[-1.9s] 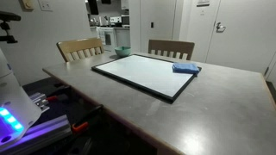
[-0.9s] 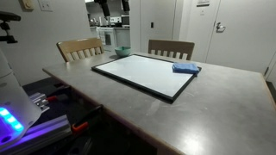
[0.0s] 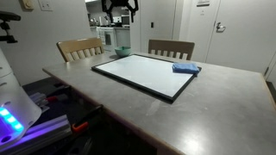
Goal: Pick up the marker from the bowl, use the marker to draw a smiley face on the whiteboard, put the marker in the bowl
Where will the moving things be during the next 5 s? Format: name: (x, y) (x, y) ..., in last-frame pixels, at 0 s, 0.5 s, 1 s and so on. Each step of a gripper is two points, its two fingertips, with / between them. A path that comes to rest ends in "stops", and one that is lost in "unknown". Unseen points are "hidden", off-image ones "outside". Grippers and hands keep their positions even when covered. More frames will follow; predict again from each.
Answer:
gripper: (132, 22)/(113, 23) (133, 23)/(114, 23) (132, 25)/(114, 25) (133, 30)/(116, 29) (133, 32)/(119, 33) (135, 37)/(122, 37) (132, 38)/(120, 38) (132, 39)/(120, 38) (129, 39)/(117, 40) (125, 41)/(114, 42) (126, 42)/(115, 44)

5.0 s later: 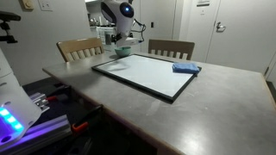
gripper: (126, 42)/(115, 44) (128, 45)/(118, 46) (124, 45)/(114, 47) (125, 46)/(115, 48) (126, 47)/(116, 49) (126, 49)/(118, 50) (126, 49)/(118, 50) (126, 48)/(119, 49) stops

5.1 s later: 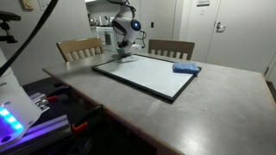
white marker with green cap: hidden hidden hidden hidden (124, 48) (125, 43) (127, 38) (126, 39) (129, 42) (133, 45) (130, 44)
gripper: (126, 47)/(120, 48) (127, 50)/(122, 50) (126, 50)/(124, 50) (124, 49)/(122, 49) (122, 45)/(120, 45) (124, 40)/(122, 40) (126, 34)/(124, 35) (125, 34)/(123, 34) (127, 37)/(124, 38) (134, 40)/(131, 40) (131, 40)/(128, 41)

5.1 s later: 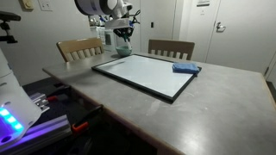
white marker with green cap: (129, 43) (133, 43) (136, 44) (138, 47) (139, 50) (141, 52) (140, 52) (140, 52) (139, 52) (138, 52) (140, 51)
gripper: (128, 41)/(126, 41) (134, 41)/(131, 41) (137, 40)/(134, 40) (139, 45)/(136, 45) (140, 47)/(137, 47) (141, 50)/(139, 50) (141, 50)/(139, 50) (140, 50)/(137, 50) stops

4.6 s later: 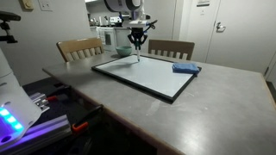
white marker with green cap: (138, 52) (141, 51) (144, 50) (144, 51) (144, 52) (144, 52) (143, 52) (142, 52) stops
gripper: (139, 50)/(136, 50) (140, 48)/(138, 48) (145, 48)/(142, 48) (145, 48)/(142, 49) (144, 50)/(142, 50) (144, 50)/(142, 50) (143, 50)/(141, 50) (142, 50)/(140, 50) (141, 50)/(138, 50) stops

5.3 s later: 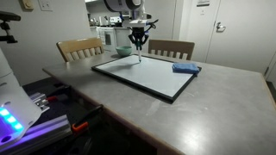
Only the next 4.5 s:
white marker with green cap: (139, 53) (135, 47) (132, 46) (134, 50) (135, 51) stops
gripper: (140, 50)/(137, 50) (136, 46)/(134, 46) (133, 45)/(130, 44) (135, 49)/(132, 49) stops

